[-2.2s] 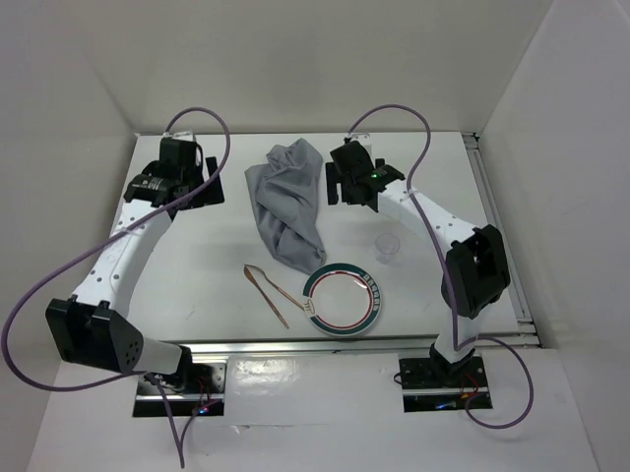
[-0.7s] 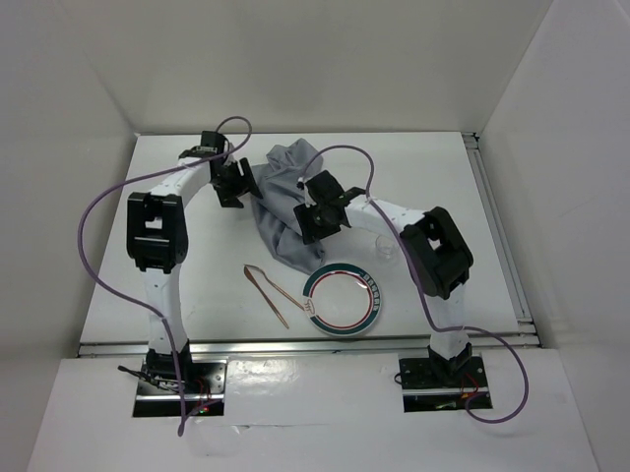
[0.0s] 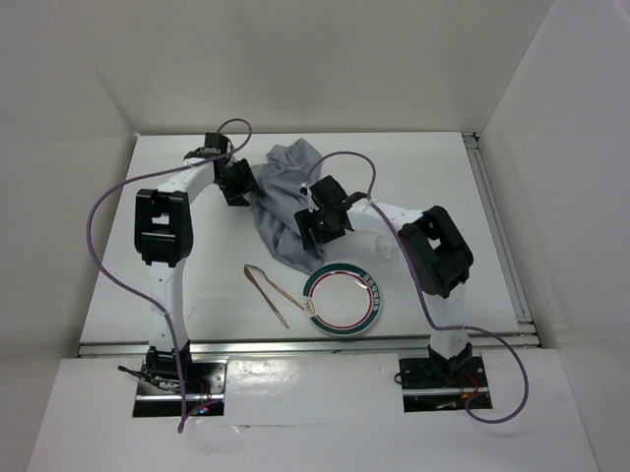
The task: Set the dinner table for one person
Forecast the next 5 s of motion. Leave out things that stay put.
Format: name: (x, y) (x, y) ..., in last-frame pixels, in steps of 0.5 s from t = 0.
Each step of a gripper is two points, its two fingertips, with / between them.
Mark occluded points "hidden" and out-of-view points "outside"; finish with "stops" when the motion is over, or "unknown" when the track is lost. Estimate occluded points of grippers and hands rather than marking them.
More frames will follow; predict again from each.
robot's left gripper: (248, 204)/(263, 195) (242, 198)/(255, 189) (255, 192)/(255, 192) (236, 127)/(236, 127) (238, 199)/(247, 192) (210, 201)/(224, 192) (201, 238)/(217, 223) (220, 227)/(220, 227) (220, 230)/(220, 230) stops
robot's right gripper: (305, 248)/(324, 240) (315, 244)/(318, 243) (310, 236)/(310, 236) (346, 135)/(346, 135) (344, 190)/(362, 199) (338, 189)/(365, 194) (339, 204)/(368, 208) (327, 198)/(352, 196) (319, 181)/(337, 179) (323, 175)/(333, 174) (349, 163)/(349, 163)

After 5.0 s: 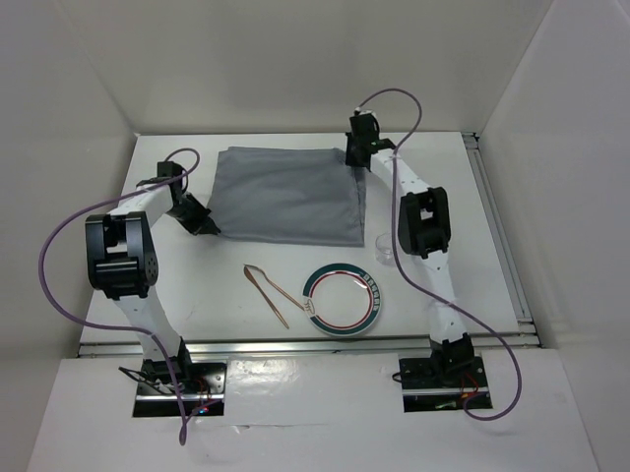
grey cloth placemat: (288, 197) (289, 196) (294, 197) (299, 197) (302, 196) (296, 197) (276, 203) (268, 209) (267, 208) (267, 199) (267, 191)
robot's left gripper: (217, 231)/(217, 231) (217, 232)/(217, 232) (206, 239)/(226, 220) (200, 240)/(221, 221) (209, 243)/(226, 228) (226, 220)/(226, 220) (192, 237)/(192, 237) (196, 249)/(196, 249) (201, 248)/(201, 248) (204, 226)/(204, 226) (204, 228)/(204, 228)
robot's right gripper: (351, 162)/(351, 162) (356, 156)/(357, 156) (361, 163)/(361, 163) (370, 154)/(371, 155) (372, 162)/(382, 165) (364, 215)/(380, 221) (317, 206)/(345, 210) (323, 240)/(336, 243) (333, 246)/(349, 250) (328, 214)/(351, 221) (336, 221)/(359, 232)

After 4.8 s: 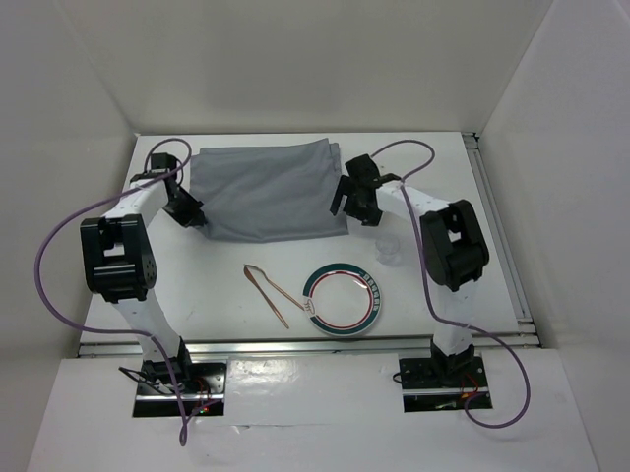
grey cloth placemat: (268, 191) (266, 192) (266, 192) (266, 192) (266, 192) (265, 192) (264, 190) (263, 178) (276, 186) (286, 173) (299, 128)
robot's left gripper: (203, 223)/(203, 223) (204, 228)/(204, 228) (195, 233)/(202, 226) (184, 255)/(197, 240) (191, 253)/(199, 241) (189, 250)/(200, 234) (192, 241)/(192, 241) (183, 211)/(183, 211) (156, 131)/(156, 131) (173, 121)/(173, 121) (201, 91)/(201, 91)
robot's right gripper: (335, 213)/(363, 223) (331, 226)/(350, 237) (336, 228)/(336, 228) (336, 228)/(336, 228) (336, 228)/(336, 228) (333, 226)/(337, 229) (330, 224)/(337, 228) (338, 203)/(338, 203) (378, 127)/(378, 127) (382, 114)/(382, 114) (381, 78)/(381, 78)

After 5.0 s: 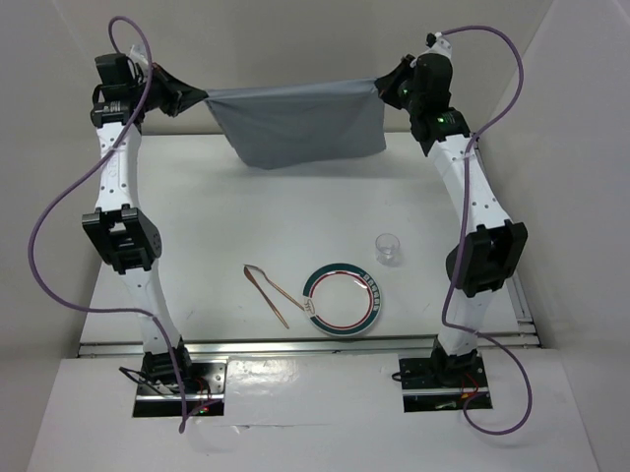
grey cloth placemat: (300, 124) (298, 180) (296, 187) (296, 187) (296, 188) (296, 196) (298, 204) stops
clear drinking glass: (388, 248) (388, 248) (388, 248) (388, 248) (388, 248) (388, 248) (388, 248) (388, 248) (388, 248) (388, 240) (386, 186)
robot's left gripper: (204, 94)/(204, 94) (212, 196)/(219, 187) (189, 179)/(199, 171) (212, 210)/(227, 202) (214, 226)/(225, 219) (213, 240)/(219, 236) (207, 252)/(219, 243) (196, 209)/(210, 200) (217, 235)/(232, 229) stops
robot's right gripper: (381, 81)/(381, 81) (369, 204)/(384, 212) (380, 174)/(390, 179) (363, 192)/(382, 199) (361, 209)/(375, 214) (368, 222)/(368, 222) (371, 227)/(377, 229) (376, 201)/(402, 210) (390, 231)/(415, 242) (391, 244)/(398, 247) (398, 175)/(399, 176)

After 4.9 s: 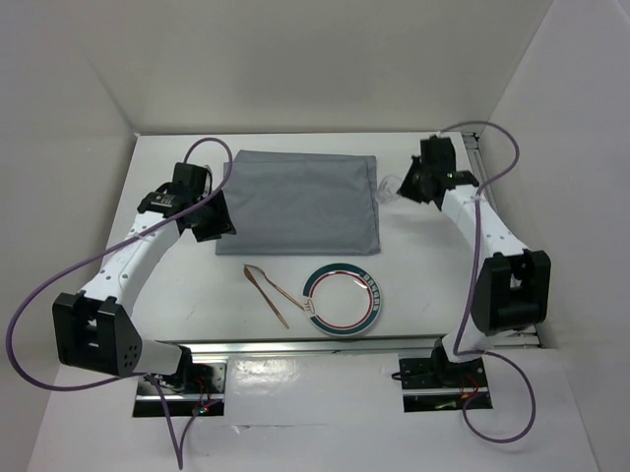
clear drinking glass: (389, 190) (364, 162) (361, 170) stops
green-rimmed white plate: (342, 299) (342, 299) (342, 299) (342, 299) (342, 299) (342, 299) (354, 304) (338, 271) (303, 210) (300, 197) (300, 199)
robot's left gripper: (220, 236)/(235, 231) (217, 236)/(232, 232) (217, 237)/(232, 232) (224, 242)/(246, 238) (286, 276)/(306, 277) (301, 294)/(320, 297) (318, 296)/(321, 297) (319, 279)/(319, 279) (269, 208)/(269, 208) (273, 203)/(273, 203) (271, 208)/(281, 200)
robot's right gripper: (400, 193)/(402, 193) (374, 162)/(375, 163) (369, 171)/(372, 173) (353, 151)/(379, 161) (386, 161)/(417, 172) (401, 208)/(433, 221) (400, 210)/(431, 222) (401, 212)/(433, 225) stops

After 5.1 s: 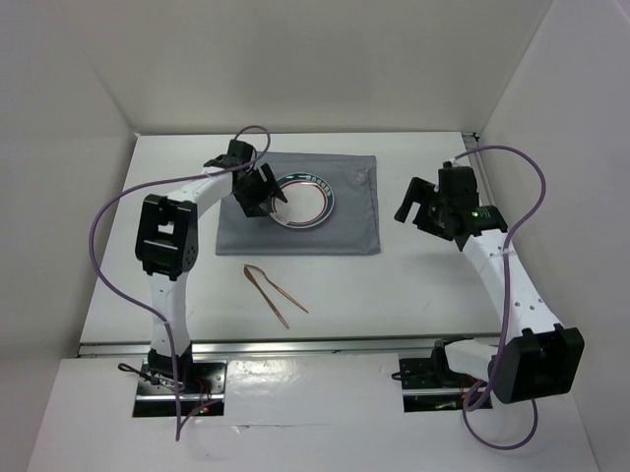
copper fork: (277, 287) (277, 287) (277, 287) (277, 287) (277, 287) (278, 285) (280, 278) (269, 250) (253, 207) (246, 213) (249, 212)
robot's left gripper: (267, 214)/(286, 201) (244, 194)/(266, 182) (236, 296)/(254, 286) (249, 293)/(265, 284) (264, 293)/(276, 284) (271, 289)/(282, 281) (280, 283)/(280, 283) (263, 229)/(263, 229) (253, 201)/(253, 201) (247, 204)/(247, 204) (246, 206)/(250, 206)
robot's right gripper: (398, 215)/(429, 228) (399, 213)/(431, 226) (394, 215)/(424, 227) (387, 224)/(417, 234) (386, 228)/(415, 238) stops

